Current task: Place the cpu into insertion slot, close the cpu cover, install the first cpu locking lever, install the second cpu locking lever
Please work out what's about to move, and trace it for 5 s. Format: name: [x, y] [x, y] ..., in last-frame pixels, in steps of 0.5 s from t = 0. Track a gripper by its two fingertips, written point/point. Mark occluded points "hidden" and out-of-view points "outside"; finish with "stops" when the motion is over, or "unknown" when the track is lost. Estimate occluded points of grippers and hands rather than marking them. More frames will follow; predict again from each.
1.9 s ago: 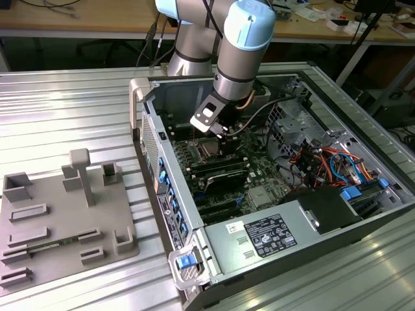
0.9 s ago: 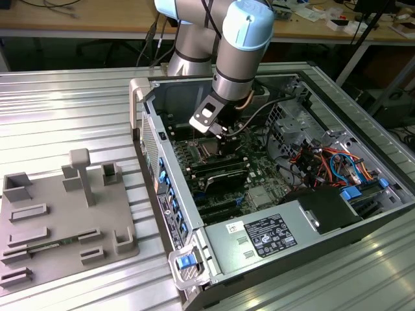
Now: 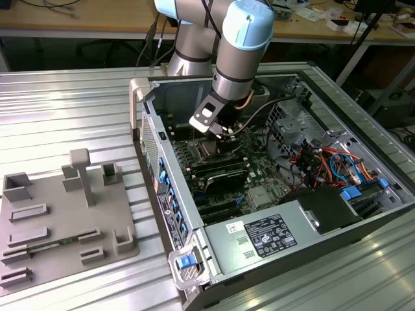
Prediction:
gripper: [220, 150]/[214, 137] [221, 150]/[214, 137] [221, 150]/[214, 137] [221, 150]/[214, 137] [221, 150]/[215, 137] [221, 150]/[215, 137] [221, 151]/[215, 137] [221, 151]/[215, 137] [221, 151]/[215, 137] [223, 147]/[216, 132] [220, 138]/[220, 137]

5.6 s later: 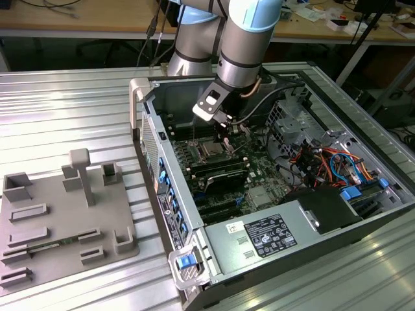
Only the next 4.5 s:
gripper: [220, 137]/[220, 137] [221, 137]/[220, 137] [221, 137]/[221, 136] [221, 136]/[221, 136] [221, 136]/[221, 135] [222, 134]/[222, 134] [224, 133]/[224, 133] [229, 133]/[229, 132] [230, 132]/[230, 132] [231, 129]/[231, 129]

